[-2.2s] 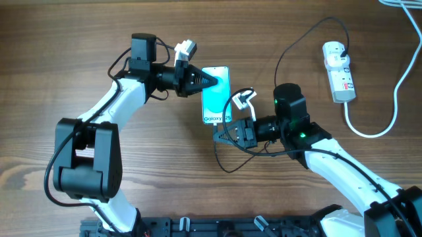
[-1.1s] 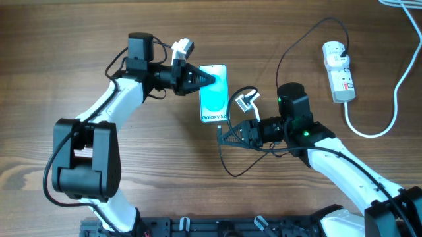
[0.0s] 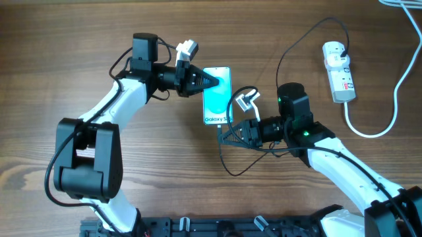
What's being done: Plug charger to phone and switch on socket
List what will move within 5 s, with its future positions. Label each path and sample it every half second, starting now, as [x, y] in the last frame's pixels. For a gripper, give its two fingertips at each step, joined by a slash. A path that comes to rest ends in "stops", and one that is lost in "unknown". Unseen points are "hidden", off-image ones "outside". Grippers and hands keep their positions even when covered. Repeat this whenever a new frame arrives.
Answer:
Galaxy phone with turquoise screen: [218, 95] [218, 97] [218, 99] [218, 100] [215, 98] [213, 96] [214, 96] [214, 98] [213, 103] stops
robot's left gripper: [218, 83]/[218, 83] [220, 85]/[220, 84] [219, 89]/[219, 88] [219, 88]/[219, 88] [213, 84]/[213, 84] [212, 83]/[212, 83] [215, 84]/[215, 84] [215, 86]/[215, 86] [214, 93]/[214, 93] stops

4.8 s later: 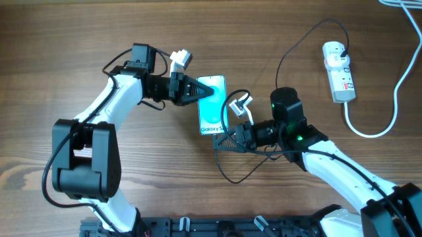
Galaxy phone with turquoise screen: [213, 105] [213, 105] [213, 106] [213, 107] [213, 108] [211, 109] [213, 110] [224, 114] [235, 104] [238, 99] [238, 96]
black charger cable: [280, 101] [280, 101] [280, 101] [280, 102] [280, 102] [280, 100] [282, 98] [285, 101] [291, 97] [293, 94] [294, 91]
robot's left gripper: [214, 94]/[214, 94] [214, 94]/[214, 94] [214, 96]/[214, 95] [213, 98]/[213, 98] [214, 101]/[214, 101] [209, 101]/[209, 100] [209, 100]/[209, 100] [215, 102]/[215, 102] [238, 97]/[238, 97] [241, 93]/[241, 93] [232, 90]/[232, 89]
robot's right gripper: [214, 144]/[214, 144] [214, 143]/[214, 144] [214, 144]/[214, 144] [214, 145]/[214, 145] [215, 147]/[215, 147] [216, 129]/[219, 130] [243, 109]/[246, 106] [254, 108]/[262, 111] [314, 126]/[328, 133] [318, 138]/[332, 146] [318, 139]/[332, 147]

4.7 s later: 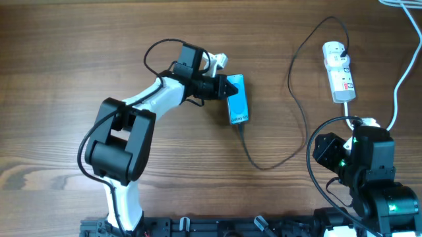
robot's left gripper: [237, 92]/[238, 92] [235, 91]/[235, 91] [231, 88]/[233, 87] [232, 91]/[236, 89] [229, 86]/[233, 84] [172, 80]/[172, 80] [129, 128]/[131, 128] [101, 160]/[141, 152] [89, 168]/[131, 159] [67, 198]/[109, 191] [68, 198]/[109, 191]
robot's right gripper: [318, 138]/[332, 146] [318, 139]/[332, 147] [319, 139]/[332, 147] [318, 138]/[332, 148] [316, 139]/[331, 149] [340, 139]/[340, 139] [365, 120]/[366, 121] [357, 88]/[357, 89] [358, 73]/[358, 73] [353, 70]/[354, 71] [352, 66]/[352, 66]

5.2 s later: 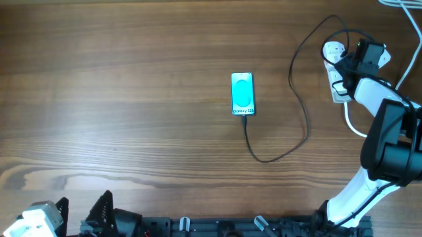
robot's left gripper: [68, 198]/[109, 191] [68, 198]/[109, 191] [68, 199]/[109, 192] [61, 210]/[100, 208] [70, 145]/[105, 141] [117, 122]/[150, 120] [123, 127]/[155, 125] stops
robot's right gripper: [351, 66]/[351, 66] [348, 68]/[348, 68] [337, 71]/[337, 71] [360, 66]/[360, 66] [377, 59]/[377, 59] [356, 71]/[356, 71] [351, 91]/[366, 100] [351, 151]/[387, 160] [341, 115]/[381, 121] [313, 112]/[345, 112] [307, 119]/[338, 121]

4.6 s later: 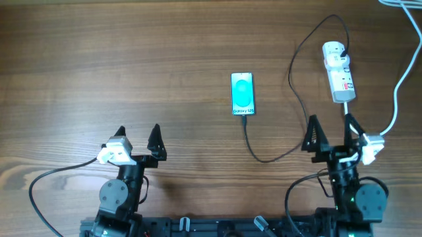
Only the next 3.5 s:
robot's right gripper: [313, 116]/[345, 114] [307, 120]/[339, 121] stops

